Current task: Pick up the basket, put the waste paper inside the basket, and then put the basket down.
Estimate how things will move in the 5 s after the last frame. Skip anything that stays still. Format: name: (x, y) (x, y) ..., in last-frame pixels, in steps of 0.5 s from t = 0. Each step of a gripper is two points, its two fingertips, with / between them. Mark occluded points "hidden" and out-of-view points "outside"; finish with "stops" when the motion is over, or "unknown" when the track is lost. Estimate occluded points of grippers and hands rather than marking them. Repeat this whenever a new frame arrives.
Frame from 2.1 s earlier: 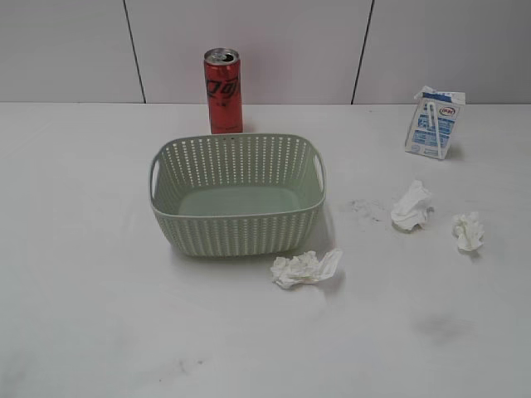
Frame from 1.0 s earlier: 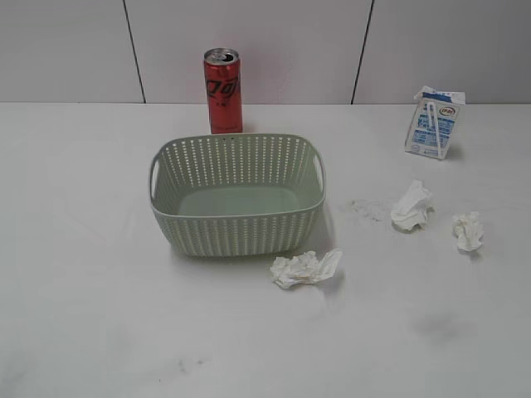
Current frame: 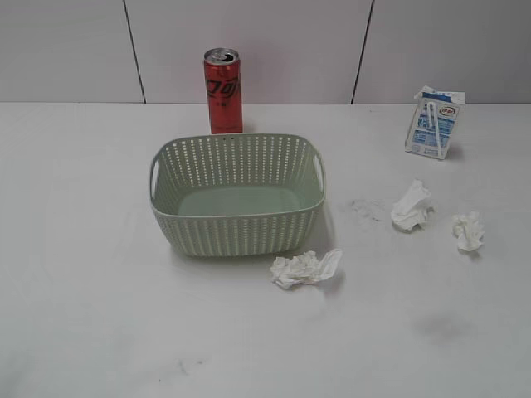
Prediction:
green plastic basket: (237, 195) (237, 195) (237, 195) (237, 195) (231, 188) (221, 171) (209, 146) (206, 146) (204, 143) (204, 146) (206, 150)
small crumpled paper ball: (468, 231) (468, 231) (468, 231) (468, 231) (468, 231) (468, 231) (468, 231) (468, 231) (460, 214) (441, 172) (402, 126)
robot's left gripper: outside outside (141, 123)/(189, 125) (151, 184)/(193, 185) (172, 192)/(173, 192) (150, 137)/(150, 137) (138, 119)/(138, 119) (135, 118)/(135, 118) (136, 113)/(136, 113) (136, 117)/(136, 117) (139, 121)/(139, 121)
robot's right gripper: outside outside outside outside outside outside (521, 199)/outside (464, 232)/(521, 233) (450, 241)/(496, 243) (471, 241)/(473, 241) (391, 125)/(391, 125)

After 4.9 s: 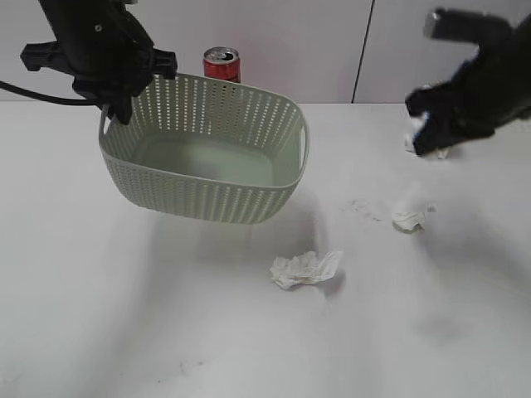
green plastic basket: (204, 149) (215, 151) (216, 151) (214, 152) (213, 153) (213, 153) (213, 156) (214, 156) (215, 155) (218, 152) (221, 151)
small crumpled paper ball: (426, 137) (280, 72) (277, 177) (277, 177) (276, 178) (276, 178) (276, 182) (277, 182) (277, 181) (280, 177) (282, 176)
pointed crumpled white paper: (412, 206) (412, 206) (412, 206) (412, 206) (412, 206) (412, 206) (412, 206) (406, 205) (389, 171) (341, 80) (278, 97)
robot's left gripper: (135, 120)/(135, 120) (147, 124)/(147, 124) (147, 124)/(147, 124) (146, 124)/(146, 124) (145, 125)/(145, 125) (145, 125)/(145, 125) (145, 128)/(145, 128) (147, 129)/(147, 129) (147, 129)/(147, 129) (148, 126)/(148, 126) (153, 125)/(153, 125)
robot's right gripper: (421, 160)/(422, 160) (274, 92)/(275, 92) (233, 138)/(277, 125) (341, 98)/(397, 94) (414, 117)/(472, 130) (413, 168)/(467, 177) (401, 200)/(449, 208) (391, 214)/(435, 221) (397, 219)/(401, 219) (353, 101)/(356, 101) (256, 113)/(262, 110)

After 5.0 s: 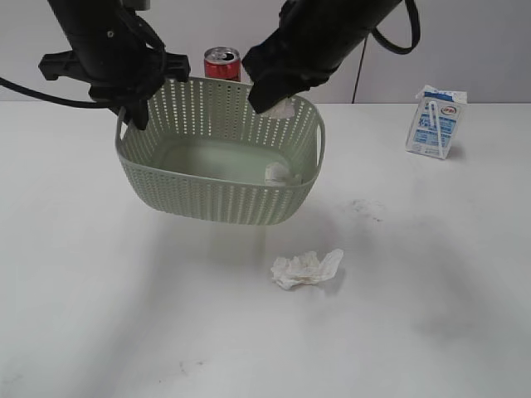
green plastic basket: (221, 151) (221, 152) (170, 148) (148, 180) (127, 213) (115, 230) (131, 224) (175, 215) (179, 214) (201, 211) (238, 207)
small crumpled paper ball: (282, 176) (280, 179) (234, 176) (217, 208) (200, 241) (190, 258) (206, 253) (250, 245) (254, 244) (269, 239) (295, 230)
pointed crumpled white paper: (278, 97) (268, 158) (221, 165) (204, 196) (187, 228) (178, 244) (193, 238) (235, 229) (232, 229) (244, 225) (271, 219)
long crumpled white paper: (305, 269) (305, 269) (305, 269) (305, 269) (304, 269) (307, 247) (290, 181) (201, 141) (164, 202) (163, 228) (196, 223)
robot's left gripper: (153, 125)/(153, 125) (153, 125)/(153, 125) (105, 120)/(105, 120) (54, 153)/(54, 153) (46, 206)/(46, 206) (50, 203)/(50, 203) (56, 198)/(57, 198) (118, 188)/(118, 188) (120, 188)/(120, 188) (136, 186)/(136, 186) (203, 173)/(203, 173)
robot's right gripper: (256, 113)/(262, 110) (246, 126)/(293, 116) (308, 99)/(364, 89) (317, 235)/(368, 227) (297, 280)/(339, 268) (324, 273)/(326, 273) (324, 163)/(325, 163) (224, 172)/(234, 169) (207, 182)/(255, 169) (373, 92)/(419, 84) (461, 79)/(514, 73)

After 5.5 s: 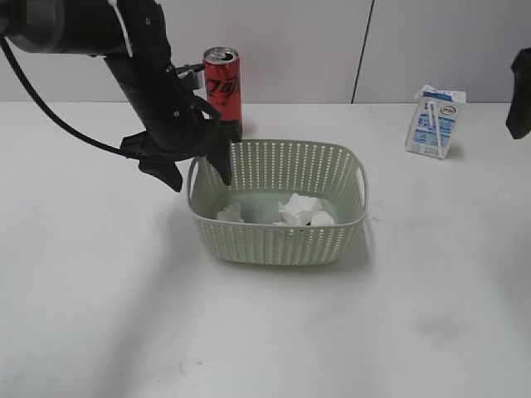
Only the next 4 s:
robot's left gripper: (196, 187)/(238, 181) (133, 134)/(189, 129) outside/(39, 87) outside outside stops
robot's right gripper: (520, 134)/outside outside outside outside stops

